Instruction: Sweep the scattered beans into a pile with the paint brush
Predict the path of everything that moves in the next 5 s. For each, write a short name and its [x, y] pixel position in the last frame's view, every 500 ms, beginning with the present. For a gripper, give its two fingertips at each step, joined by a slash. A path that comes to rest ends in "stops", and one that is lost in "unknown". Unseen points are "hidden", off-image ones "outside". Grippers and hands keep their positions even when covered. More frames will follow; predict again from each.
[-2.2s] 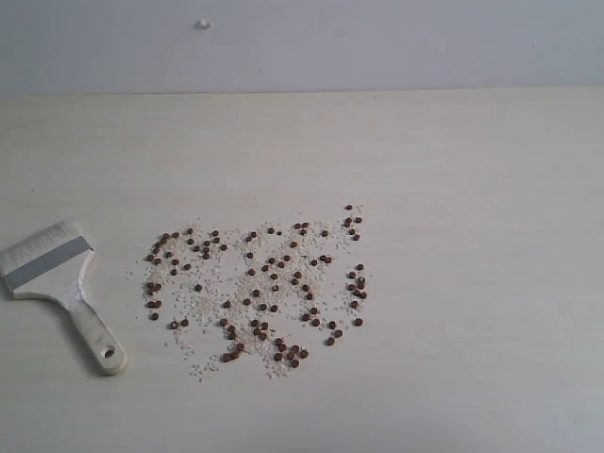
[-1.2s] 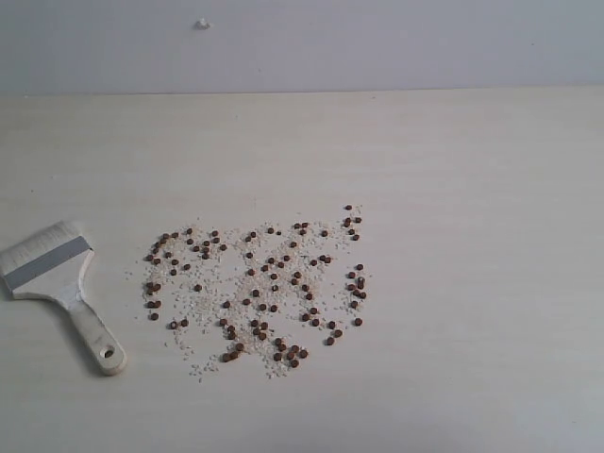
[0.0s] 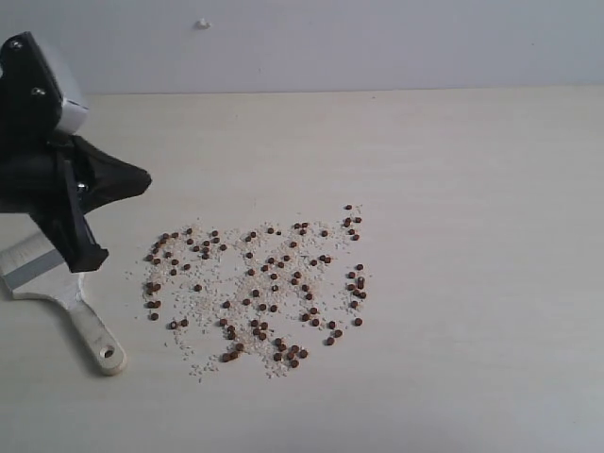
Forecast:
white paint brush: [60, 288] [60, 288] [60, 288] [60, 288] [60, 288] [60, 288] [62, 293] [58, 285] [53, 277] [56, 259] [64, 231]
robot's left gripper: [154, 179]/[154, 179] [172, 109]/[172, 109] [27, 213]/[19, 223] [101, 245]/[28, 311] [116, 295]/[43, 357] [125, 302]/[57, 366] [105, 327]/[69, 359] [101, 332]/[73, 356] [98, 301]/[77, 329] [113, 251]/[101, 281] [129, 209]/[125, 239]

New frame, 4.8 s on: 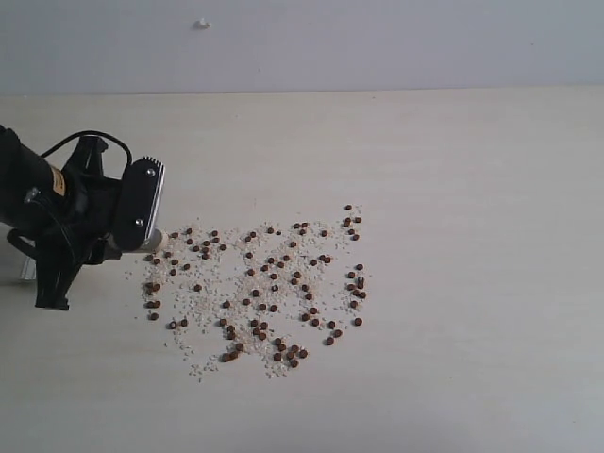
white paint brush: [59, 247] [69, 206] [84, 175] [99, 159] [108, 141] [126, 114] [135, 108] [155, 117] [180, 124] [197, 126] [205, 125]
robot's left gripper: [126, 229]/[118, 259] [112, 176]/[115, 204] [114, 133]/[125, 160] [121, 111]/[139, 134] [108, 83]/[133, 97] [111, 62]/[139, 68] [109, 57]/[137, 57] [143, 71]/[171, 73] [161, 74]/[188, 78] [173, 77]/[200, 80] [185, 76]/[212, 79]
robot's right gripper: outside outside outside outside outside [384, 71]/[385, 71] [186, 135]/[206, 105] [172, 125]/[196, 103] [168, 120]/[191, 100] [172, 110]/[198, 92] [173, 100]/[200, 84]

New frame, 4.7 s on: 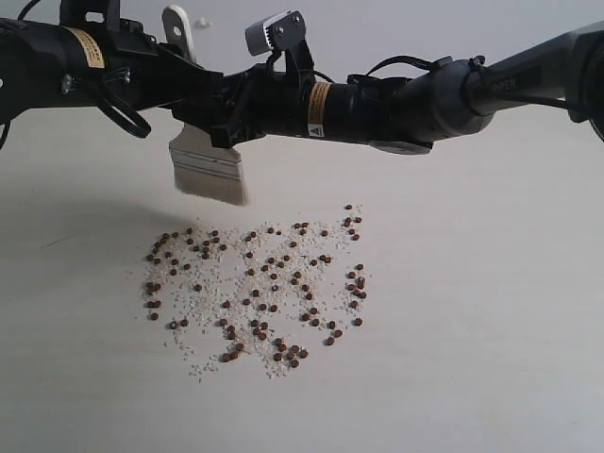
white paint brush: [202, 126] [208, 125] [204, 123] [200, 121] [240, 99] [293, 46] [318, 27] [307, 48] [278, 76] [315, 66] [350, 107]
robot's left gripper: [183, 77]/[210, 81] [185, 76]/[212, 78] [186, 74]/[213, 77] [186, 72]/[213, 74] [135, 15]/[215, 28] [104, 73]/[104, 73] outside outside outside outside outside
robot's right gripper: [173, 106]/[198, 89] [174, 98]/[200, 83] [177, 94]/[184, 90] [177, 93]/[184, 88] [203, 74]/[210, 71] outside outside outside [227, 64]/[232, 49] [272, 6]/outside [324, 76]/[332, 63]

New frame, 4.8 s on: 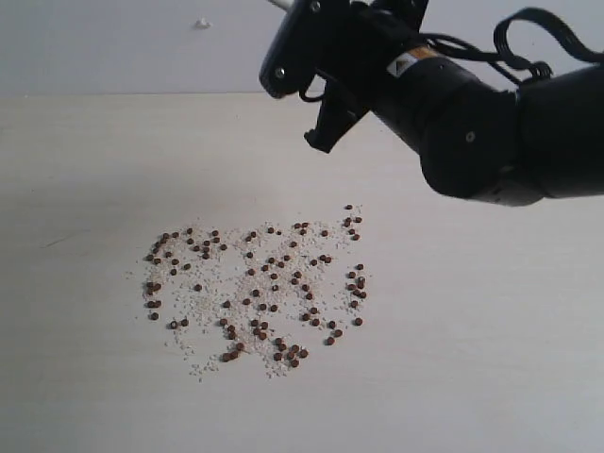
white paint brush: [357, 80] [340, 146] [342, 163] [343, 179] [325, 182] [296, 175] [256, 173] [213, 171] [171, 170] [164, 203] [177, 201]
robot's right gripper: [321, 34]/[329, 20] [316, 117]/[324, 106] [322, 128]/[330, 119] [311, 158]/[317, 149] [297, 161]/[305, 154] [271, 161]/[278, 156] [208, 104]/[212, 92] [173, 168]/[170, 155] [142, 162]/[140, 149] [139, 218]/[136, 206] [140, 216]/[138, 207]

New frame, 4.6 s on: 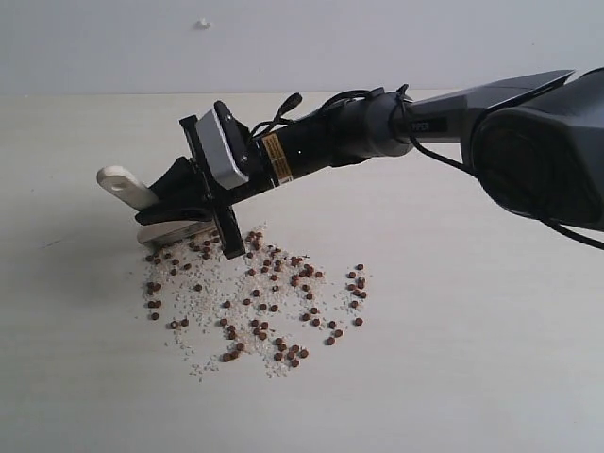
white paint brush: [164, 211] [180, 198] [195, 184] [210, 176] [214, 190] [198, 175] [170, 179] [143, 211] [126, 208] [125, 120] [147, 50]
robot's right gripper: [140, 221]/[137, 209] [141, 214]/[139, 205] [134, 182]/[132, 171] [182, 168]/[182, 159] [182, 188]/[182, 181] [175, 162]/[175, 153] [98, 217]/[92, 204] [93, 236]/[89, 225] [98, 211]/[98, 203] [70, 113]/[73, 105] outside

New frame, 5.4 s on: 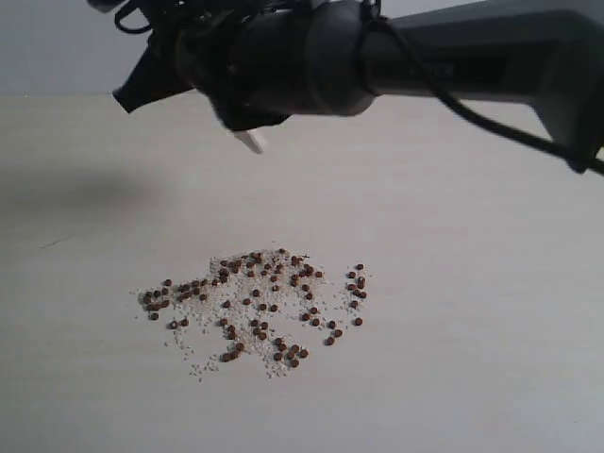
white paint brush: [210, 76] [146, 146] [98, 159] [104, 199] [122, 228] [156, 214] [113, 206] [173, 192] [99, 200] [114, 228] [164, 246]
brown beans and white grains: [256, 305] [256, 305] [256, 305] [256, 305] [258, 305] [266, 305] [266, 305] [270, 304] [271, 304] stops
robot's right gripper: [167, 40]/[177, 32] [130, 105]/[144, 104] [94, 128]/[112, 127] [78, 186]/[95, 184] [117, 195]/[132, 194] [158, 186]/[172, 184] [70, 152]/[86, 150] [185, 169]/[198, 168] [94, 151]/[109, 149] [89, 237]/[104, 232] [155, 216]/[168, 211]

